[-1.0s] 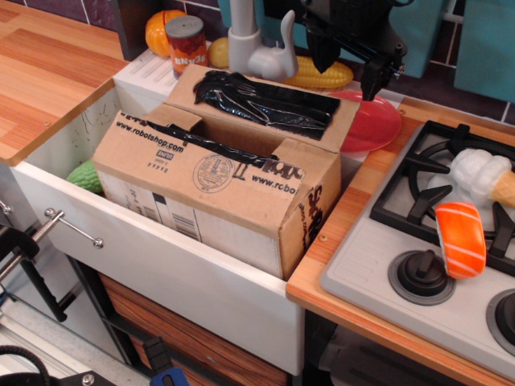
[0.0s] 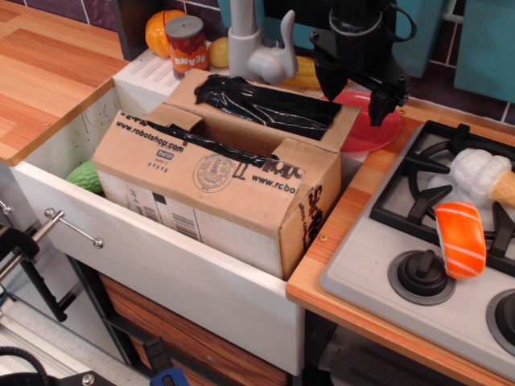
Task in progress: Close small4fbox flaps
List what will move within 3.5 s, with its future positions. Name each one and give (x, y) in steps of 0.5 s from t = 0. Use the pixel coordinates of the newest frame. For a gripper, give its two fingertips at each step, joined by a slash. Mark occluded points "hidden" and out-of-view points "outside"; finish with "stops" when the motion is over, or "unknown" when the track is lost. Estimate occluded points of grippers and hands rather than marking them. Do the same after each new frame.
cardboard box: (229, 169) (229, 168) (229, 167) (228, 166) (227, 164) (223, 172) (221, 182) (222, 183)
black robot gripper: (331, 101)/(375, 125) (349, 93)/(392, 117) (353, 94)/(397, 117) (333, 104)/(375, 128) (316, 100)/(357, 125) (288, 117)/(332, 144) (275, 138)/(323, 167) (279, 144)/(328, 162)

